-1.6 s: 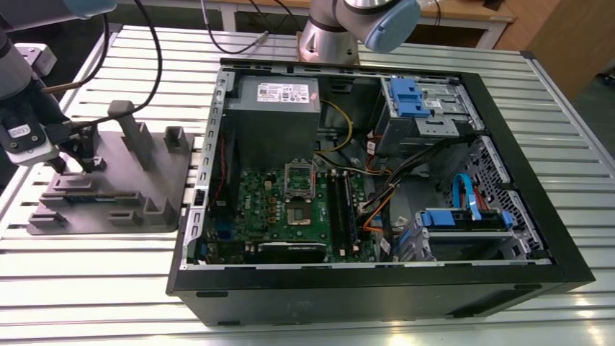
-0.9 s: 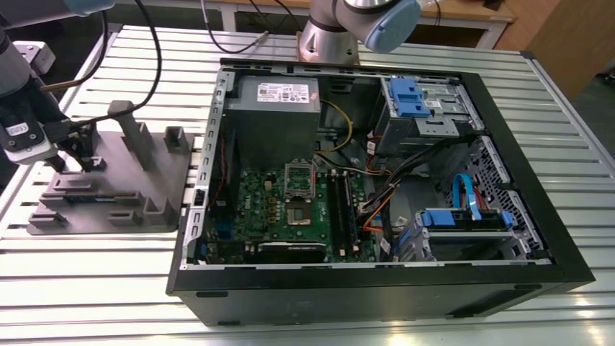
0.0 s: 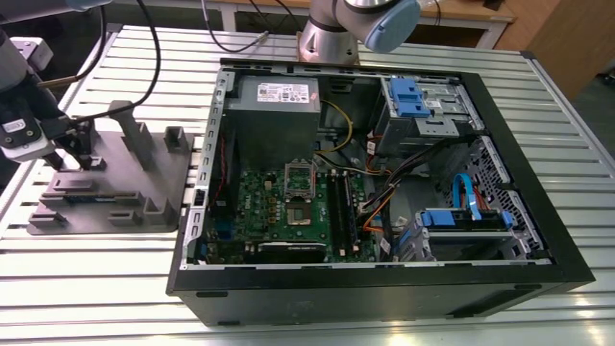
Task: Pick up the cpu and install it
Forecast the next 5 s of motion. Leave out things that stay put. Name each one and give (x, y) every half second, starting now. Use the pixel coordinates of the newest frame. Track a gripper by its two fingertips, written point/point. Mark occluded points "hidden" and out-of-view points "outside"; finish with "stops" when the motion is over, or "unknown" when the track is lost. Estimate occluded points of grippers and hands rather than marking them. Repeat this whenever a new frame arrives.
gripper: (89, 170)/(64, 170) (88, 168)/(63, 169) (88, 168)/(63, 168) (87, 167)/(62, 168) (86, 166)/(61, 167) (85, 165)/(60, 166) (85, 164)/(60, 165) (84, 163)/(58, 164) stops

